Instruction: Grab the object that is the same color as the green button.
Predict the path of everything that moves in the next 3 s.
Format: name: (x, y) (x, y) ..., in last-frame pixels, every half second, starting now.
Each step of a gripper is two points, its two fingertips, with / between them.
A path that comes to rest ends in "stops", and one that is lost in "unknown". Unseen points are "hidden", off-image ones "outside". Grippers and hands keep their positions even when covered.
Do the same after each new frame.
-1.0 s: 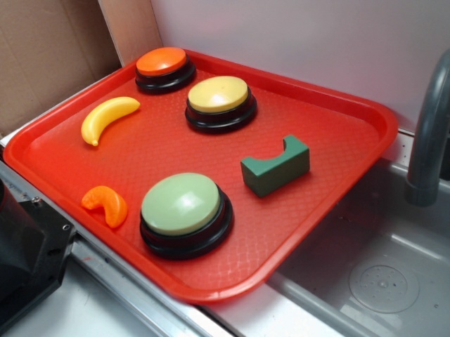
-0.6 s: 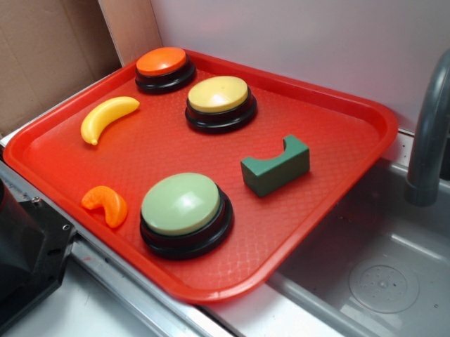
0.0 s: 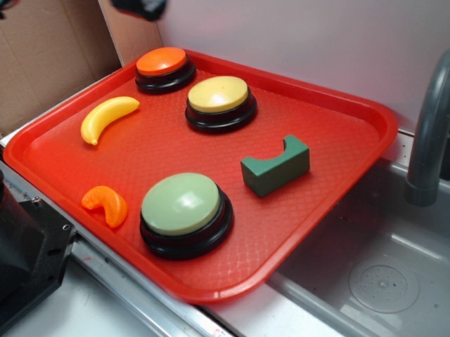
green arch block: (276, 166) (276, 166) (276, 166) (276, 166) (276, 166) (273, 159) (255, 150)
robot's right gripper: outside/(149, 17) (201, 62)/(255, 91) (238, 111)/(288, 139) (266, 142)/(306, 176) (284, 157)/(317, 189) (287, 159)/(306, 173) (265, 146)/(283, 160)

